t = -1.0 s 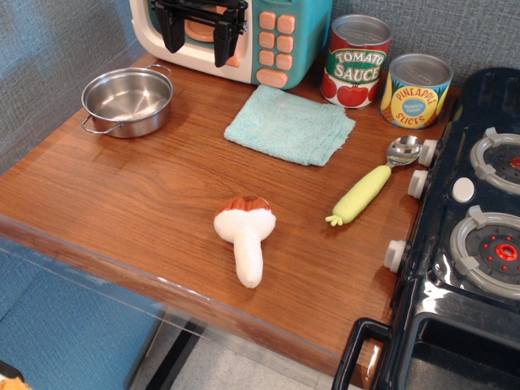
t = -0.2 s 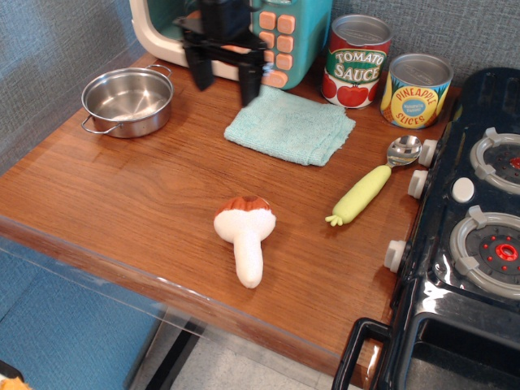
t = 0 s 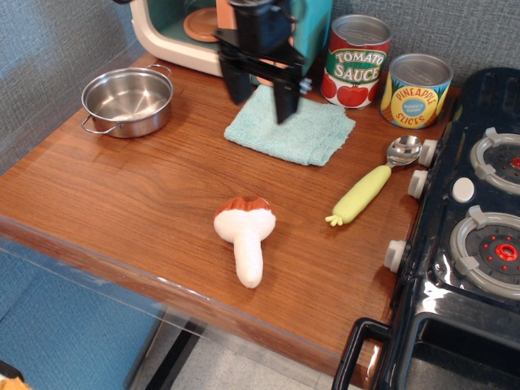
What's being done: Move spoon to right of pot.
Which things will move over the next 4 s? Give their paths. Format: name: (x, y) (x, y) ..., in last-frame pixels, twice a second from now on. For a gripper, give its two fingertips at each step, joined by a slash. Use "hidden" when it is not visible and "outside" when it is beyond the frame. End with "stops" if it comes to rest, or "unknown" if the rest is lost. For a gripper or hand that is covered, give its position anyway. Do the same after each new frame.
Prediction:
spoon with yellow-green handle: (373, 181) (373, 181) (373, 181) (374, 183) (323, 147) (255, 116) (170, 138) (136, 155) (143, 171)
black robot gripper: (238, 103)/(282, 123) (308, 151)/(351, 184) (332, 193)/(373, 231) (335, 204)/(362, 229) (282, 170)/(304, 186) (211, 137)/(232, 147) (128, 157)/(151, 168) (94, 175)/(117, 187) (89, 177)/(131, 197)

